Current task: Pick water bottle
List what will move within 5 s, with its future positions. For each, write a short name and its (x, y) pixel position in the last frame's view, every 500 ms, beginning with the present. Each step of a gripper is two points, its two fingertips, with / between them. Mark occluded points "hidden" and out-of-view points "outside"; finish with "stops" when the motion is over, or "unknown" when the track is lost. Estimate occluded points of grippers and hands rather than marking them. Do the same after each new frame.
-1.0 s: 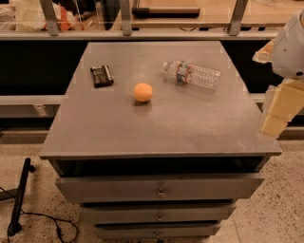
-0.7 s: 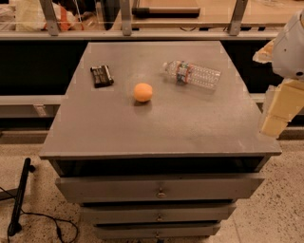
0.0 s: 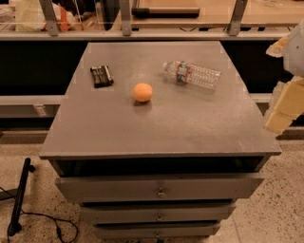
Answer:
robot gripper: (270, 133)/(267, 52) (277, 129)/(285, 47) (283, 120)/(302, 42) (287, 108)/(302, 40) (287, 100)/(302, 44) (272, 96)/(287, 49) (256, 96)/(268, 52) (245, 94)/(252, 50) (235, 92)/(241, 50) (224, 90)/(232, 50) (215, 90)/(224, 55)

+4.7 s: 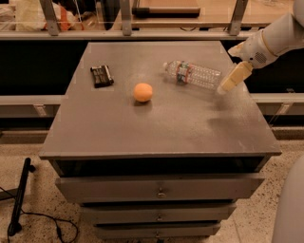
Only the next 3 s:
clear plastic water bottle: (193, 75) (193, 75) (193, 75) (193, 77) (194, 68) (195, 56) (191, 50)
robot gripper: (221, 91)/(228, 52) (212, 90)/(221, 57) (205, 89)/(211, 68) (208, 89)/(213, 70) (212, 82)/(216, 62) (215, 72)/(218, 50) (213, 66)/(217, 43)

